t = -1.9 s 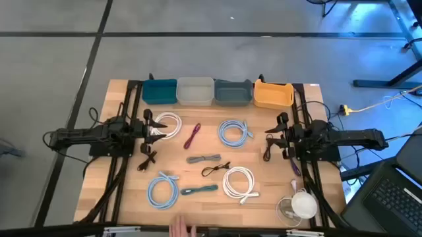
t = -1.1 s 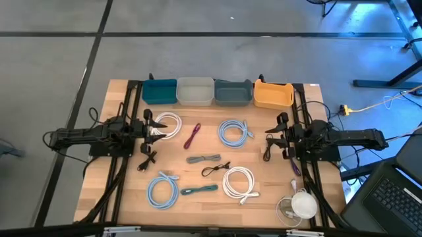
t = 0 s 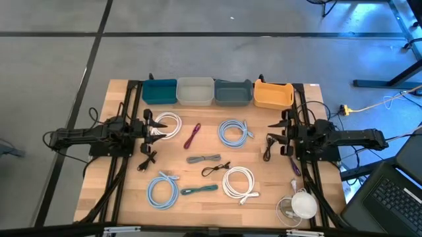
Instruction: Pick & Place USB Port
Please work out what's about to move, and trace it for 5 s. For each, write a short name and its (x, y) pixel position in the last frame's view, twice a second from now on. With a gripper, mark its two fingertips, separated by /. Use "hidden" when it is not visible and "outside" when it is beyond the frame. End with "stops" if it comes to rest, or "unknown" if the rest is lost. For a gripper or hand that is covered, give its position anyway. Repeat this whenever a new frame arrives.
robot's left gripper: (168, 127)/(167, 135) (167, 123)/(167, 130) (164, 114)/(165, 121) (164, 115)/(166, 122) (168, 117)/(169, 124) (173, 117)/(175, 124) stops
robot's right gripper: (268, 133)/(268, 126) (271, 138)/(269, 132) (274, 135)/(273, 127) (264, 127)/(265, 121) (258, 130)/(259, 123) (240, 134)/(240, 127) (235, 133)/(236, 127) (239, 136)/(240, 131) (239, 139)/(241, 133) (237, 146)/(238, 141) (237, 145)/(238, 143)

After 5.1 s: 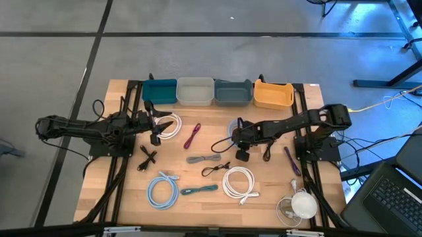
light blue coiled cable: (241, 131) (251, 124) (270, 94) (273, 91) (276, 88) (279, 84) (278, 93) (278, 95) stops
robot's right gripper: (238, 144)/(238, 143) (248, 135)/(249, 134) (267, 103)/(267, 103) (271, 91)/(272, 91) (271, 82)/(271, 81) (269, 83)/(269, 83) (268, 97)/(268, 97) (267, 97)/(270, 95) (269, 99)/(271, 97) (269, 101)/(271, 99) (272, 103)/(272, 103)

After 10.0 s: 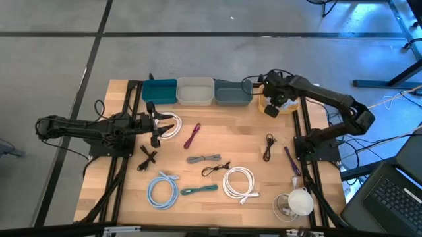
light blue coiled cable: (280, 98) (279, 106) (277, 108) (276, 109) (276, 107) (275, 106) (276, 97) (277, 92) stops
orange plastic bin: (278, 99) (278, 107) (277, 108) (276, 109) (276, 108) (275, 107) (276, 98) (277, 94) stops
robot's left gripper: (174, 117)/(175, 125) (174, 117)/(175, 125) (174, 117)/(175, 125) (174, 118)/(175, 125) (174, 117)/(175, 125) (174, 117)/(175, 125) (174, 116)/(175, 124) (174, 116)/(175, 124) (174, 117)/(175, 124) (174, 119)/(176, 126) (171, 126)/(172, 134)
robot's right gripper: (274, 102)/(274, 102) (273, 111)/(273, 111) (273, 108)/(276, 104) (266, 132)/(269, 127) (273, 133)/(274, 131) (276, 125)/(277, 125) (271, 114)/(271, 114) (273, 107)/(273, 107) (268, 111)/(268, 111) (244, 139)/(244, 139) (237, 140)/(237, 138)

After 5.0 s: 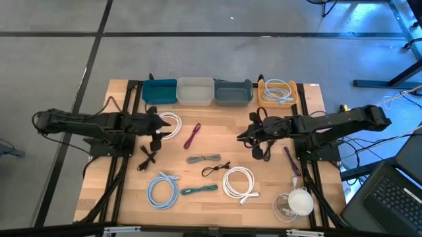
maroon bundled cable: (192, 136) (192, 136) (192, 136) (192, 136) (192, 136) (192, 132) (195, 115) (197, 98) (195, 85) (194, 93) (193, 94)
robot's left gripper: (171, 126)/(172, 134) (171, 132)/(173, 141) (167, 130)/(170, 138) (176, 131)/(178, 139) (189, 136)/(192, 143) (193, 134)/(196, 140) (198, 137)/(198, 138) (195, 97)/(195, 97) (192, 83)/(192, 83) (194, 94)/(194, 95) (193, 90)/(193, 95)

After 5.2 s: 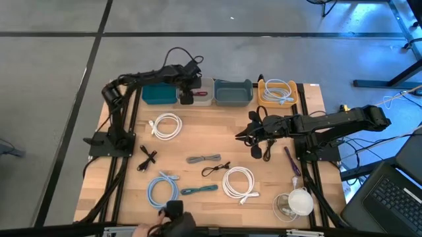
black bundled cable: (147, 161) (147, 161) (147, 161) (147, 161) (147, 161) (147, 161) (147, 160) (146, 159) hidden (202, 137) (212, 124)
robot's left gripper: (190, 86)/(191, 93) (193, 113)/(192, 120) (181, 151)/(180, 159) (166, 157)/(167, 164) (156, 154)/(159, 161) (154, 153)/(157, 159) (149, 153)/(153, 159) (150, 157)/(151, 158) (175, 152)/(175, 152) (209, 136)/(209, 136) (219, 123)/(219, 123)

